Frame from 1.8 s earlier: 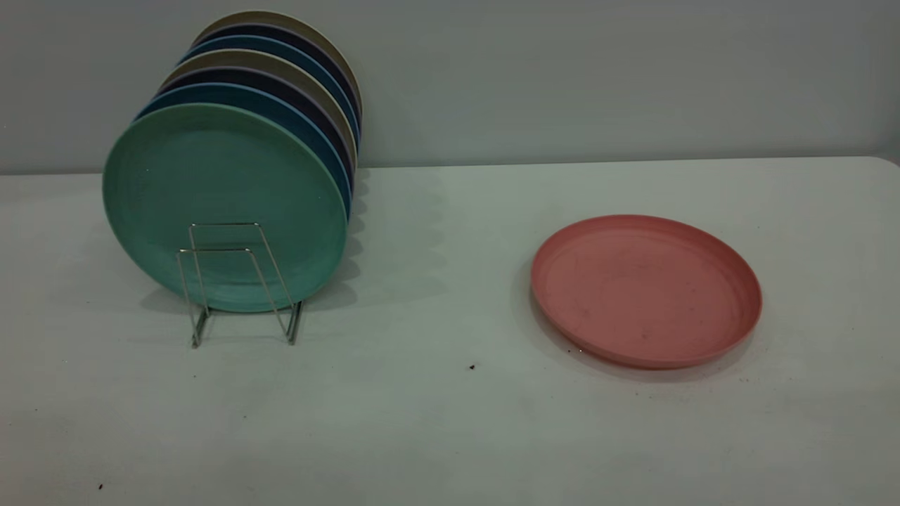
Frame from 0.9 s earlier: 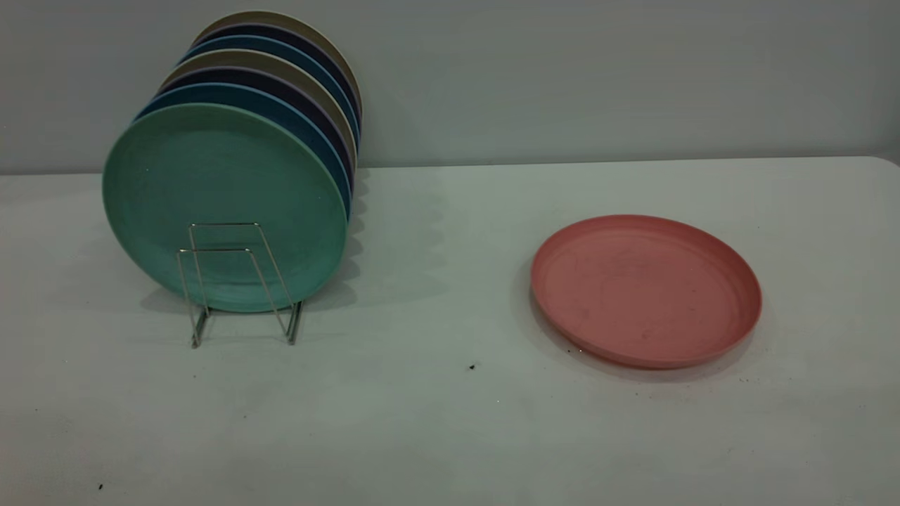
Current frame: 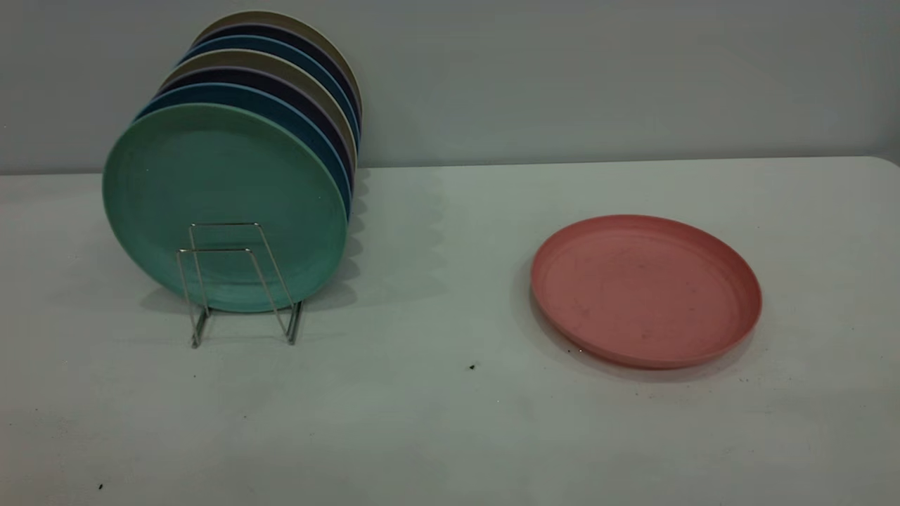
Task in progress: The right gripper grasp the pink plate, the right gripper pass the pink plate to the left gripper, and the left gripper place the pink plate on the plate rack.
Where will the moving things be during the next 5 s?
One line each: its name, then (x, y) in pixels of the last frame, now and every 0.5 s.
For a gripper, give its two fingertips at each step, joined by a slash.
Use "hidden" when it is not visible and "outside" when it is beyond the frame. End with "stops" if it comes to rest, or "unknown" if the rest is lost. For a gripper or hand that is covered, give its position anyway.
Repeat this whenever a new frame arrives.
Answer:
pink plate: (645, 291) (645, 291) (645, 291) (645, 291) (645, 291) (645, 291) (645, 291) (653, 289) (655, 289) (635, 292) (539, 293)
robot's left gripper: outside outside outside outside outside/(12, 155) outside/(14, 173) outside/(14, 176) outside/(14, 176) outside/(20, 169) (117, 226)/(147, 201) (218, 257)/(243, 231)
robot's right gripper: outside outside outside (857, 133)/(886, 140) (810, 217)/(836, 228) (767, 293)/(789, 303) (749, 287)/(769, 297) (745, 296)/(753, 301) (782, 267)/(783, 267) (749, 270)/(750, 270) (634, 291)/(634, 292)

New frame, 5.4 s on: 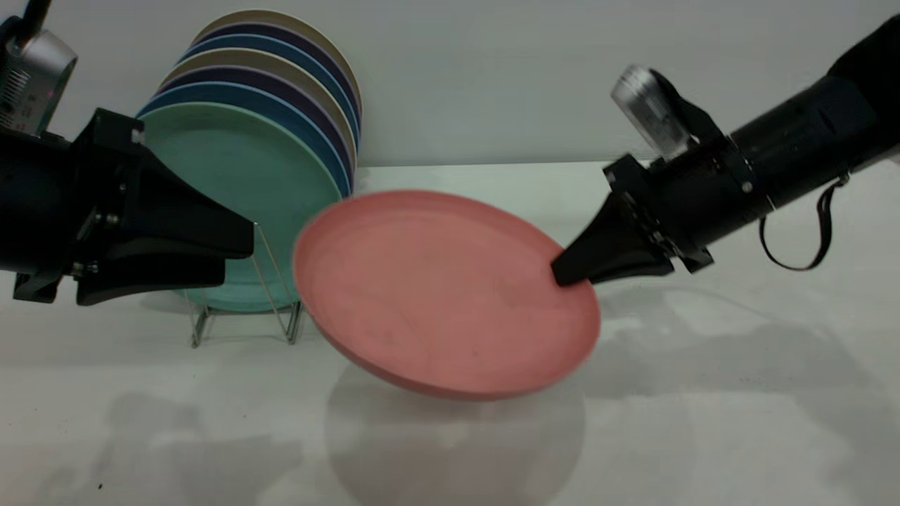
pink plate: (446, 294) (424, 261) (370, 261) (293, 264) (281, 290) (260, 320) (206, 292) (129, 161) (142, 122) (164, 122) (181, 180)
robot's left gripper: (225, 267)/(250, 240) (227, 248)/(251, 221) (232, 243)/(255, 215) (235, 238)/(243, 229) (225, 262)/(234, 255) (210, 278)/(220, 272) (205, 238)/(213, 237) (126, 61)/(126, 71) outside/(163, 11) (188, 47)/(186, 60) (205, 110)/(204, 122)
robot's right gripper: (559, 274)/(560, 274) (541, 239)/(542, 239) (507, 243)/(507, 243) (440, 230)/(442, 232) (485, 202)/(511, 228) (639, 206)/(662, 231) (737, 193)/(773, 198) (748, 183)/(784, 188) stops

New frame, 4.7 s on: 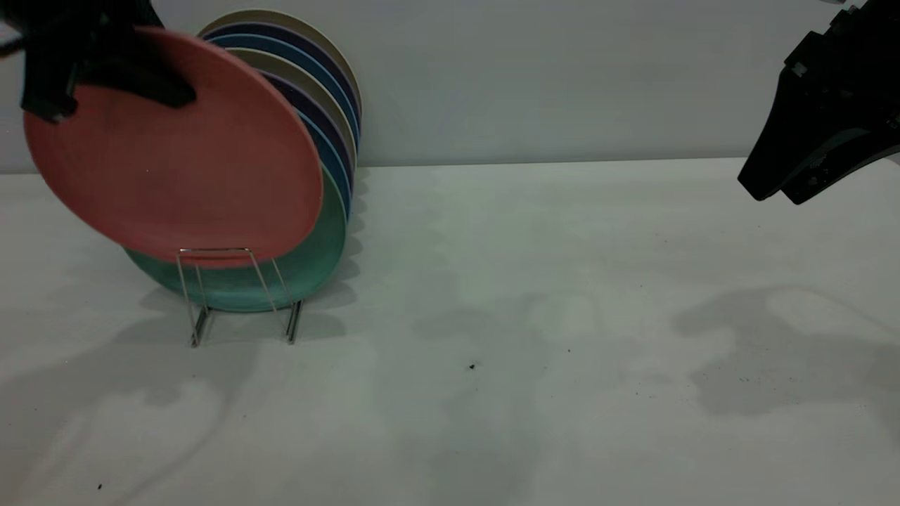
pink plate: (173, 148) (187, 204) (194, 214) (205, 225) (212, 232) stops
robot's left gripper: (197, 77)/(195, 90) (213, 140)/(211, 151) (218, 143)/(214, 165) (212, 85)/(201, 136) outside outside outside outside outside outside outside
robot's right gripper: (749, 186)/(784, 191) (749, 186)/(784, 191) (749, 186)/(784, 191) (749, 186)/(784, 190) (737, 177)/(773, 184) outside outside outside outside outside outside

